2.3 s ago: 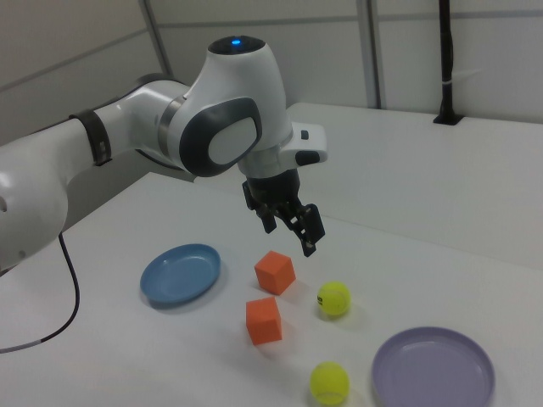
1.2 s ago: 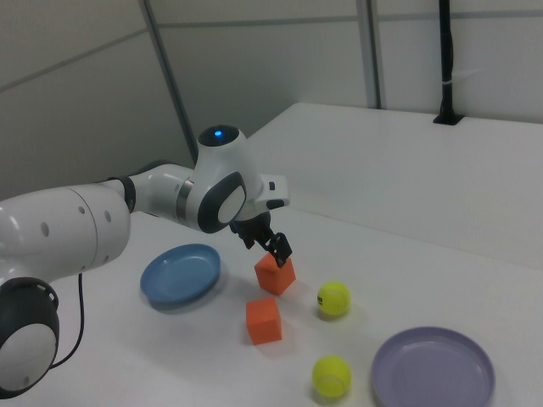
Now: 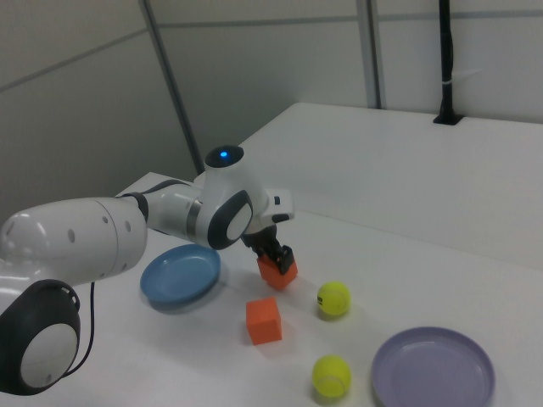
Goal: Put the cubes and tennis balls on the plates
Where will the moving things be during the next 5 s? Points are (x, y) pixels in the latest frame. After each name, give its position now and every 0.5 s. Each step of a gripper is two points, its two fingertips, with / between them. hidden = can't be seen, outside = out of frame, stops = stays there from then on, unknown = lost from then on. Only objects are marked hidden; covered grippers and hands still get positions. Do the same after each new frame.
orange cube: (277, 269) (213, 249) (185, 246) (186, 254) (186, 263) stops
orange cube: (264, 321) (264, 321) (264, 321) (264, 321) (264, 321) (264, 321) (264, 321) (264, 321) (263, 321) (258, 317) (228, 289)
gripper: (286, 273)/(267, 262) (217, 235)/(199, 227) (179, 251)/(162, 244) (180, 257)/(152, 249) (214, 239)/(188, 228) (265, 268)/(233, 262) (266, 290)/(226, 290) (282, 311)/(239, 311) (289, 325)/(247, 326) (277, 327)/(249, 327) (252, 266)/(227, 265)

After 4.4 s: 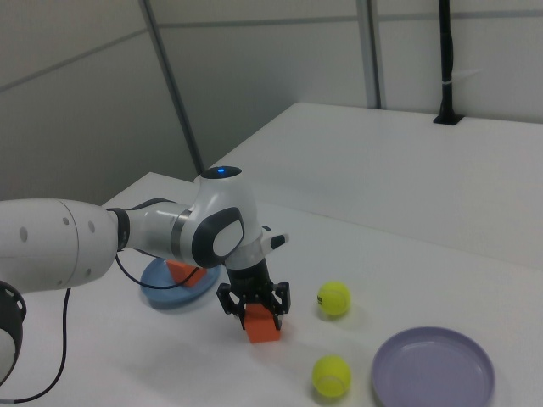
orange cube: (262, 321) (232, 293) (202, 266) (178, 244) stops
gripper: (280, 327)/(248, 328) (261, 276)/(236, 275) (200, 244)/(178, 240) (187, 259)/(168, 254) (190, 265)/(170, 260) (188, 250)/(169, 245) (186, 249)/(167, 244) (185, 251)/(166, 246) (186, 244)/(158, 236) (205, 217)/(178, 206) (290, 266)/(258, 245)

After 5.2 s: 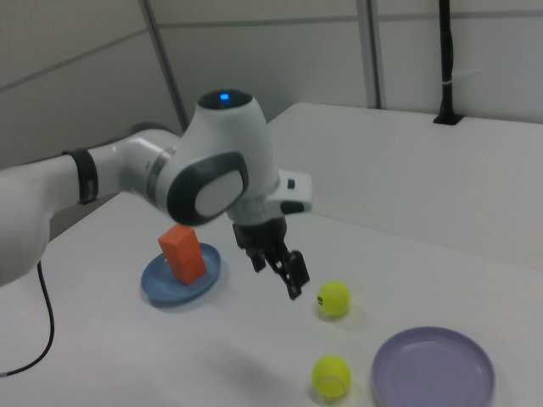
yellow tennis ball: (332, 376) (332, 376) (332, 376) (339, 367) (348, 355) (385, 356) (414, 356) (415, 350) (416, 344) stops
gripper: (297, 296)/(264, 271) (332, 375)/(296, 343) (346, 386)/(311, 353) (350, 396)/(317, 364) (354, 380)/(331, 355) (415, 363)/(391, 332) (431, 377)/(409, 348) (419, 319)/(385, 283) (349, 283)/(318, 255) (344, 297)/(315, 269) (345, 309)/(318, 285)

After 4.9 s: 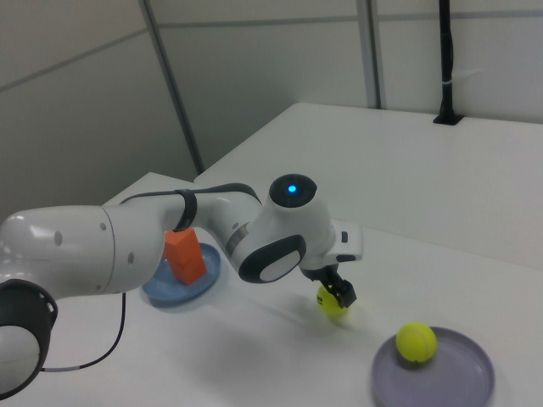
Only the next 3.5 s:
yellow tennis ball with black logo: (333, 298) (337, 292) (370, 317) (389, 344) (392, 366) (393, 375) stops
gripper: (344, 304)/(317, 279) (345, 312)/(324, 294) (383, 320)/(360, 298) (408, 379)/(385, 352) (418, 378)/(383, 340) (358, 310)/(321, 279) (297, 262)/(263, 237) (291, 257)/(257, 232)

